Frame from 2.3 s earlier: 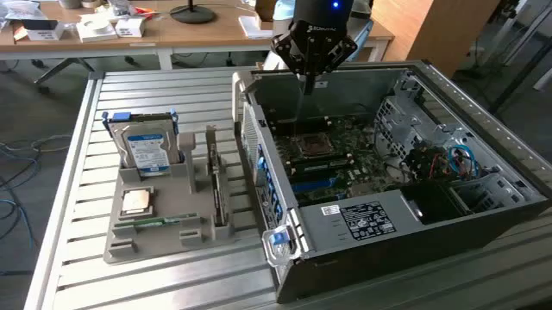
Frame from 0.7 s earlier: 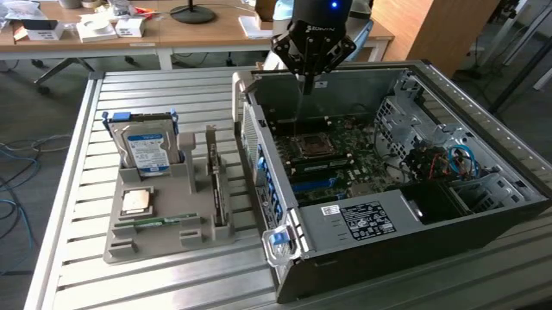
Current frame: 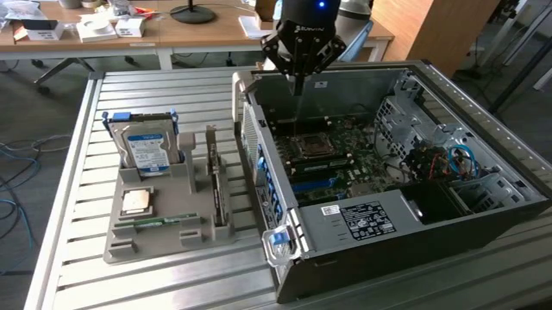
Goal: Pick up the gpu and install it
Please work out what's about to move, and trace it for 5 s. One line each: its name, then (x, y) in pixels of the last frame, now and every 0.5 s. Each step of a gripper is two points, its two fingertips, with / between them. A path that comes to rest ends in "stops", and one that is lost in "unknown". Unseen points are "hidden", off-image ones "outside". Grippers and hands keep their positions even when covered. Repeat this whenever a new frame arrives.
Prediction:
gripper: (294, 91)/(294, 91) (285, 92)/(285, 92) (277, 93)/(276, 93) (269, 94)/(269, 94) (260, 95)/(260, 95) (248, 97)/(248, 97) (235, 98)/(235, 98) (227, 100)/(227, 100) (219, 101)/(219, 101) (213, 102)/(213, 102) (213, 103)/(213, 103)

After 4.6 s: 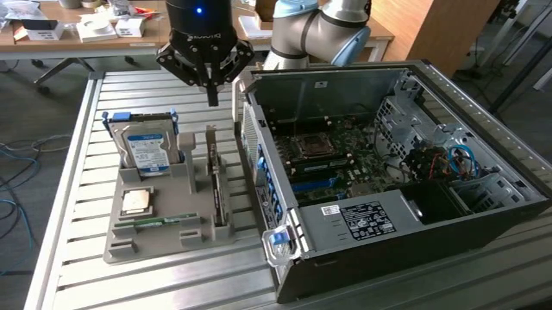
gripper: (213, 103)/(213, 103) (213, 103)/(212, 103) (213, 104)/(213, 104) (213, 108)/(212, 108) (213, 113)/(212, 113) (213, 117)/(212, 117) (212, 119)/(212, 119) stops

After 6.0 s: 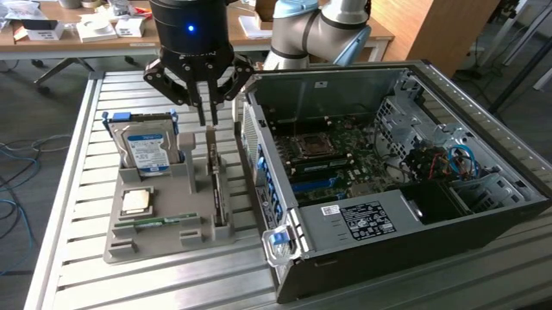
gripper: (212, 121)/(205, 122) (219, 120)/(199, 122) (220, 121)/(197, 123) (220, 125)/(198, 127) (220, 130)/(198, 132) (220, 134)/(199, 136) (221, 138)/(199, 140) (221, 142)/(200, 144) (221, 145)/(200, 147) (221, 148)/(201, 150) (221, 150)/(201, 152)

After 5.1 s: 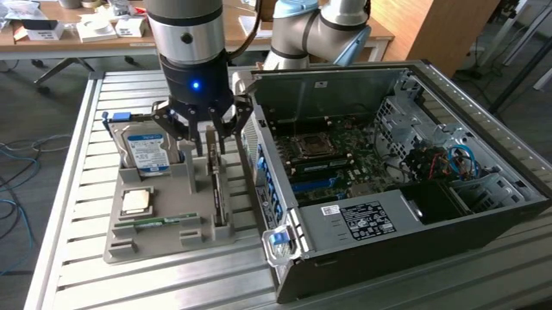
gripper: (221, 150)/(201, 152) (221, 153)/(201, 154) (221, 155)/(202, 156) (222, 158)/(202, 160) (222, 162)/(202, 163) (222, 164)/(203, 165) (222, 167)/(203, 169) (222, 170)/(203, 171) (222, 170)/(203, 172) (223, 173)/(204, 174) (223, 175)/(204, 177)

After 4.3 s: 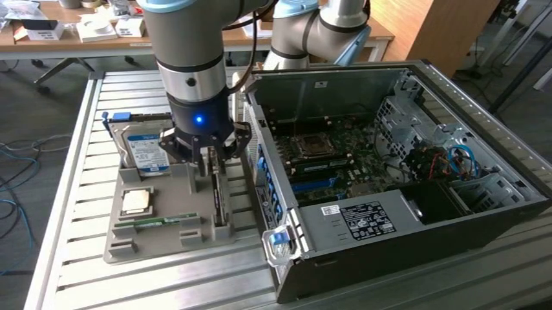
gripper: (223, 171)/(204, 173) (223, 174)/(204, 176) (223, 176)/(204, 178) (224, 177)/(205, 178) (225, 178)/(206, 180) (225, 181)/(206, 183) (225, 184)/(207, 185) stops

